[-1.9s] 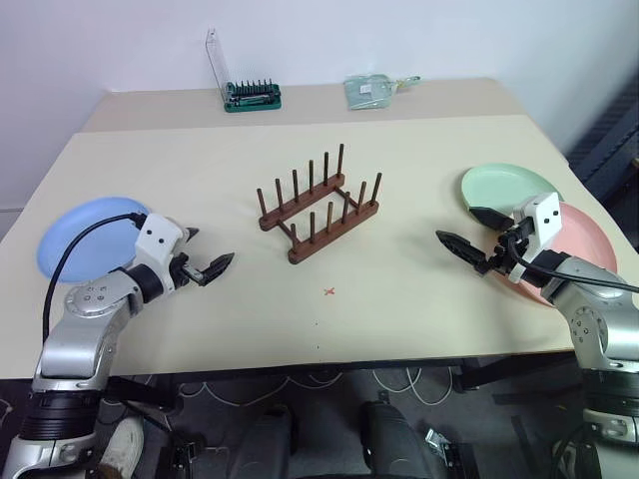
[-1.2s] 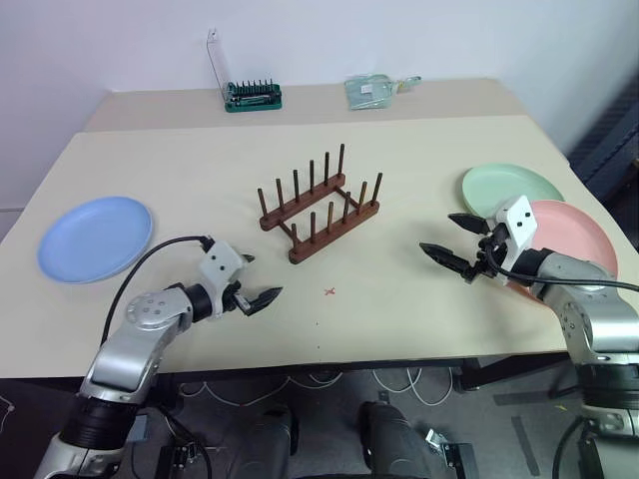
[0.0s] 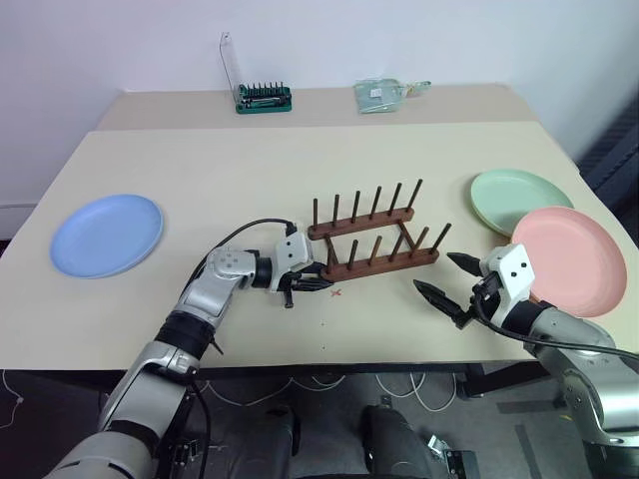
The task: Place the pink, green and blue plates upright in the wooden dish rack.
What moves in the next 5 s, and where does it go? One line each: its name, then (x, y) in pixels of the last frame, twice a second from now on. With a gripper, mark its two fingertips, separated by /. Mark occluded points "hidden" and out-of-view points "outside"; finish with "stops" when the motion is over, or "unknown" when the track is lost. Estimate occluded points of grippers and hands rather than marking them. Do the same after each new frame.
wooden dish rack: (373, 237) (379, 230) (379, 230) (373, 222) (371, 210) (378, 208) (379, 209) (377, 208) (376, 208) (374, 208) (382, 205)
pink plate: (568, 261) (563, 258) (562, 258) (557, 256) (556, 255) (564, 259) (567, 260) (575, 221) (498, 101) (419, 117) (424, 123)
left gripper: (327, 265)/(334, 283) (331, 259)/(335, 276) (318, 289)/(321, 296) (331, 267)/(333, 271) (329, 244)/(332, 248) (359, 273)/(362, 276) (373, 291)/(375, 295) (373, 291)/(375, 295) (372, 282)/(374, 286) (362, 274)/(364, 277) (354, 274)/(356, 277)
right gripper: (446, 253)/(412, 279) (447, 262)/(417, 286) (437, 276)/(431, 282) (423, 250)/(421, 253) (417, 241)/(414, 244) (493, 244)/(462, 259) (519, 264)/(507, 273) (520, 248)/(516, 252) (467, 132)/(462, 136) (426, 120)/(422, 123) (436, 122)/(432, 124)

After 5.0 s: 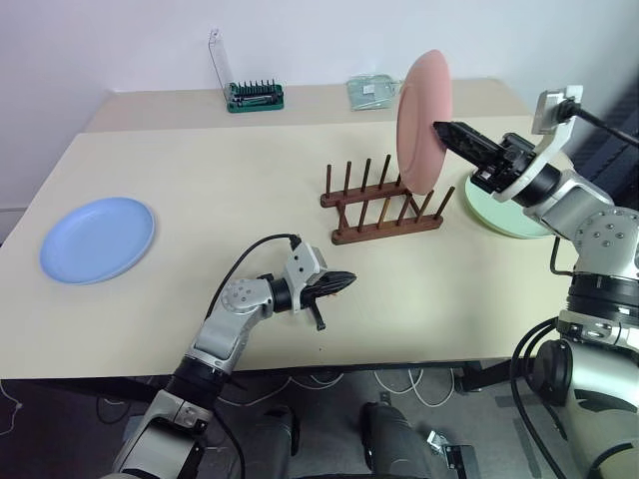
wooden dish rack: (382, 205) (382, 205) (369, 208) (363, 211) stops
pink plate: (424, 123) (448, 110) (433, 129) (423, 158) (423, 172) stops
green plate: (516, 203) (516, 202) (515, 201) (514, 200) (518, 201) (514, 198) (524, 198) (583, 62) (535, 39) (454, 97) (372, 155)
left gripper: (354, 274)/(356, 277) (353, 272)/(355, 275) (351, 272)/(353, 275) (353, 272)/(355, 275) (354, 272)/(356, 275) (357, 272)/(359, 275) (356, 271)/(358, 274) (347, 270)/(349, 273) (341, 271)/(343, 274) stops
right gripper: (436, 122)/(432, 124) (465, 106)/(461, 109) (451, 123)/(447, 125) (449, 140)/(446, 143) (517, 133)/(491, 133) (515, 206)/(480, 222) (504, 218)/(493, 226) (536, 110)/(530, 114) (508, 51)/(501, 55) (440, 89)/(435, 92) (372, 127)/(368, 130)

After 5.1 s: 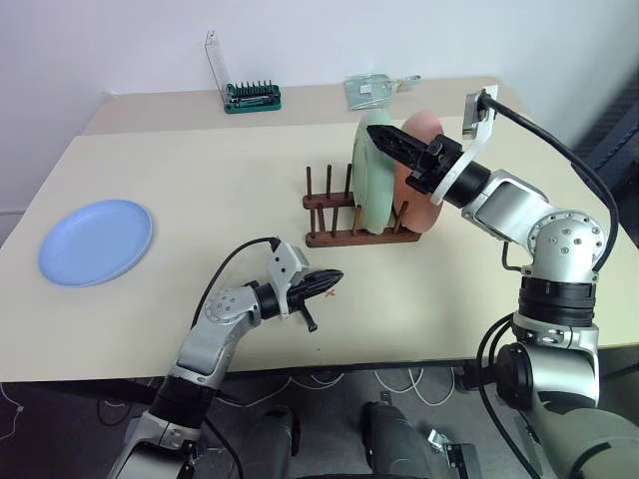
green plate: (373, 171) (375, 171) (377, 172) (375, 173) (372, 173) (369, 172) (365, 172) (362, 172) (360, 172) (368, 172) (366, 172)
blue plate: (95, 242) (96, 241) (97, 239) (93, 240) (134, 178) (219, 86) (261, 90) (266, 82) (250, 74) (282, 104) (301, 131)
left gripper: (341, 271)/(343, 274) (222, 232)/(218, 247) (102, 193)/(92, 219) (52, 247)/(53, 267) (92, 201)/(95, 206) (149, 87)/(154, 90) (192, 83)/(196, 86) (146, 76)/(167, 73) (60, 108)/(112, 98) (210, 224)/(244, 242) (235, 231)/(266, 251)
right gripper: (377, 125)/(366, 128) (353, 140)/(340, 164) (329, 155)/(313, 200) (316, 167)/(301, 219) (314, 171)/(300, 222) (305, 165)/(298, 211) (292, 158)/(293, 188) (272, 161)/(274, 169) (249, 140)/(248, 146) (273, 109)/(269, 112) (296, 116)/(291, 122)

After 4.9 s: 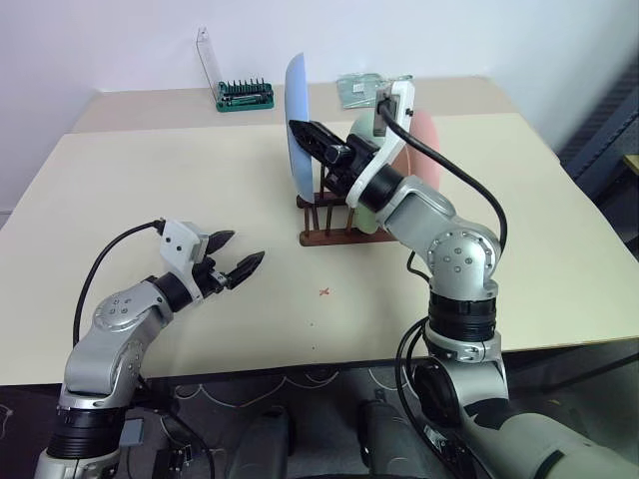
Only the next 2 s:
blue plate: (300, 128) (306, 144) (313, 161) (326, 176) (318, 176)
right gripper: (292, 120)/(289, 123) (316, 101)/(299, 119) (341, 82)/(309, 116) (432, 51)/(384, 101) (481, 210)/(447, 242)

